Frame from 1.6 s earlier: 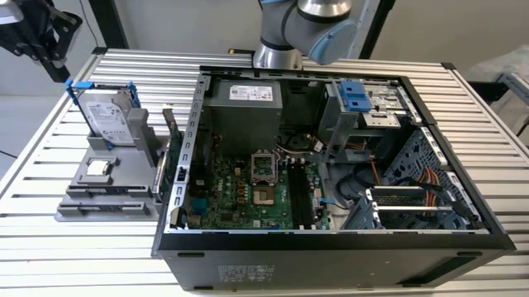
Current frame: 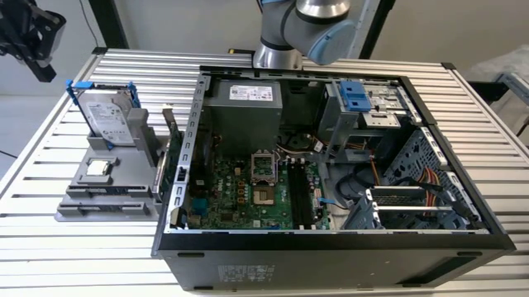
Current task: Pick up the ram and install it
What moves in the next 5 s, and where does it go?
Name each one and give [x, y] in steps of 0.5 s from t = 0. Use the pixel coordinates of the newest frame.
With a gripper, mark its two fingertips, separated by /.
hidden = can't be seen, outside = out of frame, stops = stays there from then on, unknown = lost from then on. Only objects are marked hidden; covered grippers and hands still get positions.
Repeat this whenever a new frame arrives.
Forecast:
gripper: [49, 77]/[49, 77] [44, 77]/[44, 77] [40, 77]/[40, 77] [38, 77]/[38, 77] [37, 77]/[37, 77] [46, 77]/[46, 77] [62, 80]/[62, 80] [77, 85]/[77, 85] [85, 92]/[85, 92] [84, 98]/[84, 98] [83, 100]/[83, 100]

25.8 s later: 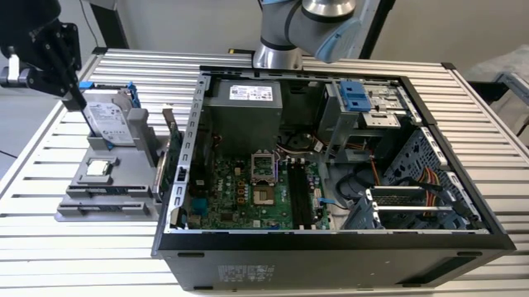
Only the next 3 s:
gripper: [78, 107]/[78, 107] [77, 108]/[77, 108] [76, 110]/[76, 110] [75, 111]/[75, 111] [74, 112]/[74, 112] [72, 114]/[72, 114] [70, 117]/[70, 117]

